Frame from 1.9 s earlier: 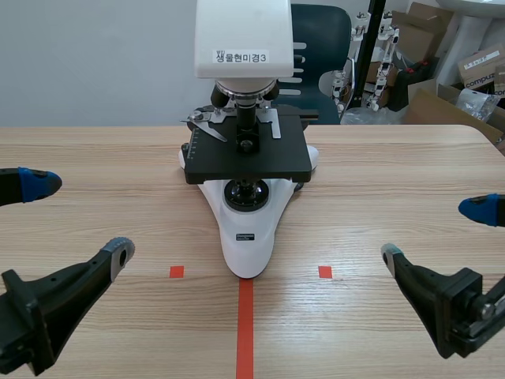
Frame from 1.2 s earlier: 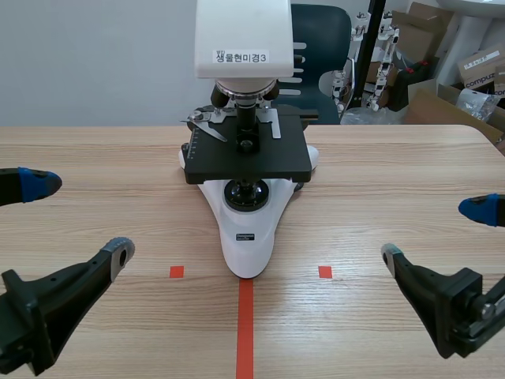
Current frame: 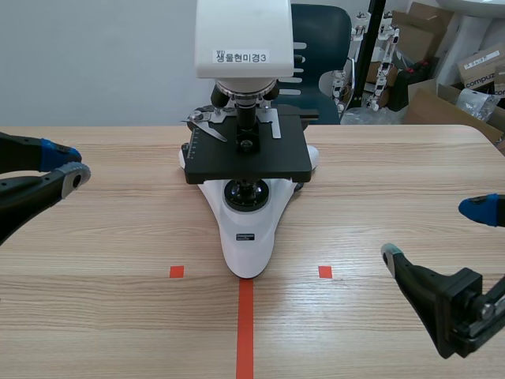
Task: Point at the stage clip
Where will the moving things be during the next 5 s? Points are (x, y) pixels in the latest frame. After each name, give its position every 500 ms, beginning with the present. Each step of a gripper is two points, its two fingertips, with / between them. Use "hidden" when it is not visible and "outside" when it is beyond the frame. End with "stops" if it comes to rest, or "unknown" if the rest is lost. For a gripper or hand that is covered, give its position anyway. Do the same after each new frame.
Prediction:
robot's left gripper: (67, 166)/(71, 171) (29, 105)/(33, 110) (76, 108)/(78, 113) (91, 113)/(92, 114) (120, 123)/(120, 123) (133, 125)/(133, 125) (125, 122)/(125, 122) (122, 111)/(122, 111) (122, 105)/(122, 105) stops

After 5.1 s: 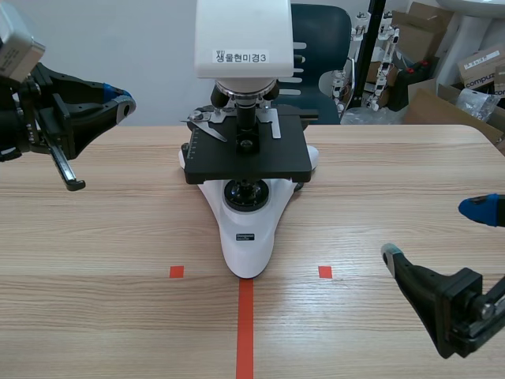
robot's left gripper: (122, 105)/(122, 105) (122, 105)/(122, 105) (122, 105)/(122, 105) (122, 105)/(122, 105) (122, 105)/(122, 105) (122, 105)/(122, 105) (120, 102)/(125, 109) (97, 102)/(136, 153) (50, 110)/(105, 170) (28, 159)/(101, 211) (22, 152)/(109, 208)

